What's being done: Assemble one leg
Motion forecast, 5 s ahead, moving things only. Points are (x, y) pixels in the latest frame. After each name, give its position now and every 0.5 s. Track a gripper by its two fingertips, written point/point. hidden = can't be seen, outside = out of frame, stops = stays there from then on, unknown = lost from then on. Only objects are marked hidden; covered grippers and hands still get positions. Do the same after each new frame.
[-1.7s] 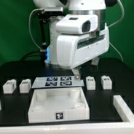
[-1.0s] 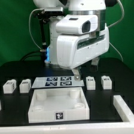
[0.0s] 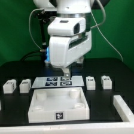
white square tabletop: (59, 105) (59, 105) (59, 105) (59, 106) (62, 107) (71, 109) (90, 112) (93, 113) stops
gripper: (69, 77)/(78, 69) (58, 86)/(57, 78) (59, 98)/(58, 88) (59, 95)/(58, 91) (58, 93)/(58, 92) (67, 94)/(66, 93) (88, 99)/(88, 98) (88, 99)/(88, 98) (88, 103)/(87, 95) (89, 105)/(86, 94) (89, 92)/(89, 82)

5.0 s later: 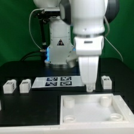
white table leg with tags: (107, 82) (107, 82) (107, 82) (107, 82) (107, 82) (107, 82) (107, 82) (107, 82) (107, 82) (107, 73) (108, 70)
gripper: (89, 92)/(89, 82) (97, 79)/(105, 72) (95, 78)/(111, 73) (100, 77)/(119, 75) (102, 78)/(120, 77) (102, 79)/(121, 78) (99, 81)/(116, 81) (102, 82)/(113, 81) (104, 82)/(111, 81) (103, 73)/(111, 72) (104, 70)/(112, 69)

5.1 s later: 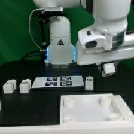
white table leg with tags: (108, 70) (113, 67) (118, 64) (122, 61) (117, 72) (115, 81) (118, 92) (117, 99) (116, 104) stops
gripper: (103, 70)/(112, 68) (101, 52)/(111, 50) (101, 58)/(111, 57) (114, 59)/(125, 57) (111, 65)/(123, 63) (108, 78)/(120, 77) (110, 91)/(121, 89) (110, 97)/(121, 95) (109, 101)/(120, 99) (109, 102)/(120, 100) (102, 103)/(126, 99)

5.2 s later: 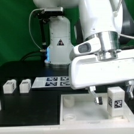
gripper: (102, 103)/(126, 99) (101, 91)/(127, 86) (104, 96)/(129, 90) (105, 101)/(128, 95) (110, 99)/(122, 97) (109, 97)/(119, 101) (111, 96)/(116, 101) (105, 97)/(126, 105) (106, 97)/(133, 98) (110, 96)/(130, 95) (113, 95)/(126, 96)

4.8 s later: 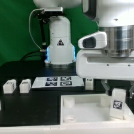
gripper: (113, 95)/(126, 96) (113, 95)/(121, 99) (115, 94)/(123, 100) (106, 97)/(131, 100) (101, 101)/(128, 96) (109, 99)/(122, 98) (112, 98)/(121, 102) (116, 97)/(120, 103) (108, 96)/(128, 104) (103, 100)/(131, 101) (107, 101)/(124, 100)

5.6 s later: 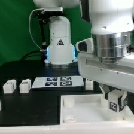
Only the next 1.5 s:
gripper: (111, 100)/(121, 103) (114, 98)/(116, 104) (116, 97)/(115, 106) (118, 91)/(119, 103)

